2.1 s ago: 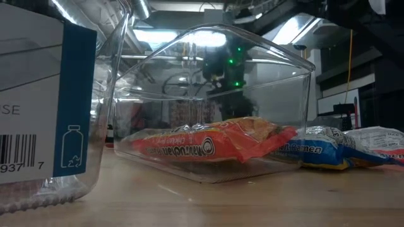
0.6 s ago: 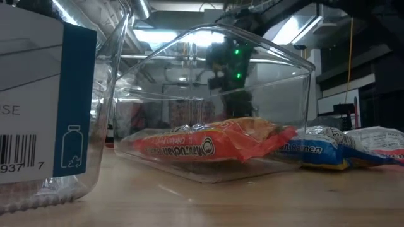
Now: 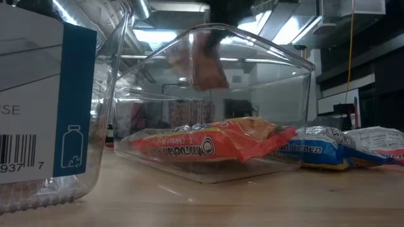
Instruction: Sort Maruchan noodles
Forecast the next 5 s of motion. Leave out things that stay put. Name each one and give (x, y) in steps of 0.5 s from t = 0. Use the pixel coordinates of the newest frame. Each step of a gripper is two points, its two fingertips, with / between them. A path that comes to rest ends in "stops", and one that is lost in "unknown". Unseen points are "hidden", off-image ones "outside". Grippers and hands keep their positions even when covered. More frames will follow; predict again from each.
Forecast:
red ramen packet: (199, 62) hidden hidden (54, 41) (43, 88) (33, 136) (28, 154) stops
orange chicken ramen packet: hidden hidden hidden hidden hidden hidden hidden hidden hidden (211, 132) (208, 112)
right gripper: (203, 52)/(213, 49) outside outside outside outside (161, 26)/(180, 26) (208, 78)/(216, 73) (205, 129)/(230, 127) (205, 136)/(235, 134) (208, 133)/(228, 132) (201, 109)/(211, 107)

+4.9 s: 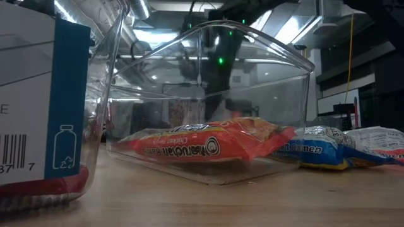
orange chicken ramen packet: (211, 122) (192, 70) (179, 49) (175, 75) (173, 93) (173, 97) (169, 105) (166, 113) (171, 123) stops
right gripper: (205, 122)/(215, 120) (185, 57)/(196, 57) (169, 28)/(185, 29) (158, 53)/(186, 55) (155, 68)/(186, 71) (158, 71)/(190, 75) (156, 67)/(178, 72) (151, 88)/(172, 82) (155, 109)/(168, 106) (141, 79)/(155, 77) outside

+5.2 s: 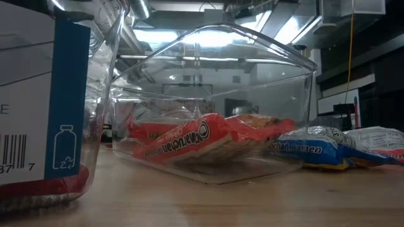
left gripper: (93, 17)/(76, 22) (87, 2)/(66, 9) (74, 3)/(62, 14) (74, 3)/(62, 16) (88, 8)/(69, 15) (91, 15)/(73, 19) (90, 13)/(73, 19) (89, 12)/(73, 18) (87, 11)/(73, 17) (85, 11)/(72, 15) (83, 9)/(71, 13)
right gripper: outside outside outside (219, 44)/(233, 58) (190, 24)/(215, 48) (184, 25)/(211, 41) (182, 21)/(205, 32) outside outside (242, 22)/(273, 43) (280, 53)/(302, 66)

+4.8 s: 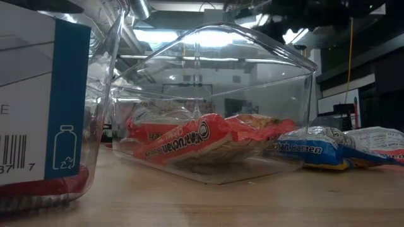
orange chicken ramen packet: (376, 144) (376, 144) (376, 144) (377, 144) (376, 143) (357, 130) (291, 73) (240, 34) (221, 23) (224, 13) (238, 38)
right gripper: (254, 30)/(278, 48) (319, 88)/(338, 93) (341, 119)/(365, 119) (355, 143)/(382, 141) (357, 146)/(377, 144) (344, 131)/(357, 129) (289, 68)/(300, 68) (238, 22)/(249, 25) (220, 7)/(234, 11) outside outside

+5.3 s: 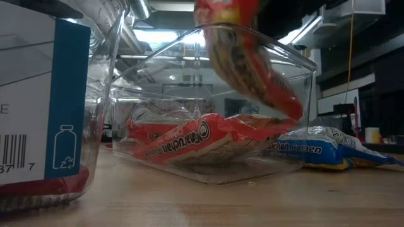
orange chicken ramen packet: (246, 58) (254, 81) (240, 96) (238, 104) (239, 110) stops
orange chicken ramen packet: hidden hidden hidden hidden hidden hidden hidden hidden hidden (265, 113) (238, 100)
right gripper: (246, 38)/(264, 39) (247, 58)/(268, 61) (231, 55)/(256, 59) (220, 61)/(245, 70) (211, 69)/(235, 84) (236, 66)/(251, 63) (279, 103)/(302, 100) (274, 126)/(297, 124) (266, 117)/(285, 116) (257, 108)/(273, 108) (238, 96)/(252, 97)

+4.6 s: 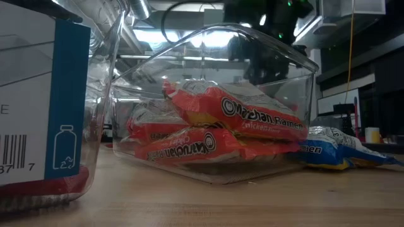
orange chicken ramen packet: (265, 113) (231, 97) (196, 81) (175, 75) (172, 84) (170, 94) (169, 98) stops
right gripper: (256, 106)/(270, 106) (234, 93)/(247, 94) (212, 81)/(225, 83) (197, 74)/(210, 76) (191, 76)/(206, 77) (185, 78)/(203, 78) (210, 68)/(222, 66) (235, 81)/(245, 80) (247, 116)/(262, 117) (249, 127)/(263, 129) (239, 97)/(250, 98)

